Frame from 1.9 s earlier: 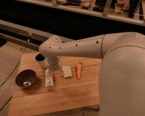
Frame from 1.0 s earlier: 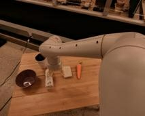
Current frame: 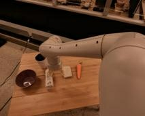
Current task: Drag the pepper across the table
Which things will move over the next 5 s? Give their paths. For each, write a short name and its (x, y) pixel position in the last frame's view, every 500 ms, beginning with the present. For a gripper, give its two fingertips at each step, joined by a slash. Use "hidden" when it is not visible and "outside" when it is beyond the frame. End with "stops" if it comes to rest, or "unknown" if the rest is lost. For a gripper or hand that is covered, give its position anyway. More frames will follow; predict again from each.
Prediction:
robot's right gripper: (51, 77)/(65, 76) (51, 77)/(65, 76) (51, 77)/(65, 76) (53, 76)/(66, 75) (59, 71)/(72, 71) (65, 65)/(77, 66) (70, 62)/(82, 63) (74, 61)/(86, 62) (75, 61)/(86, 63) (74, 63)/(85, 64) (75, 65)/(86, 66)

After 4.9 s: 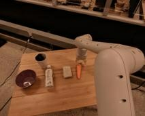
orange pepper: (79, 71) (79, 71) (80, 71) (80, 71) (82, 71) (85, 72) (88, 72) (91, 73) (92, 75) (93, 77) (95, 79)
robot's right gripper: (75, 65)/(86, 65) (75, 66)/(86, 66) (75, 65)/(84, 65) (79, 65)/(80, 65) (80, 65)/(81, 65) (84, 65)/(84, 65) (87, 66)/(87, 66) (90, 66)/(91, 66) (91, 68)/(92, 68) (92, 70)/(93, 70) (96, 72)/(96, 72)

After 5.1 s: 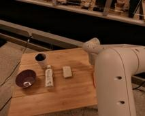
orange pepper: (96, 79) (99, 79) (101, 79) (105, 80) (108, 81) hidden hidden hidden hidden hidden hidden
robot's right gripper: (96, 72)/(97, 72) (99, 73)/(100, 73) (101, 73)/(102, 73) (105, 72)/(106, 72) (109, 74)/(111, 74) (114, 77)/(115, 77) (117, 80)/(118, 80) (120, 81)/(121, 81) (122, 82)/(123, 82) (124, 83)/(125, 83) (122, 83)/(127, 83)

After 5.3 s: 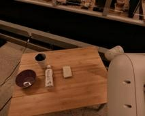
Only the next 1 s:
robot's right gripper: (118, 82)/(130, 83) (114, 81)/(131, 82) (114, 81)/(131, 82)

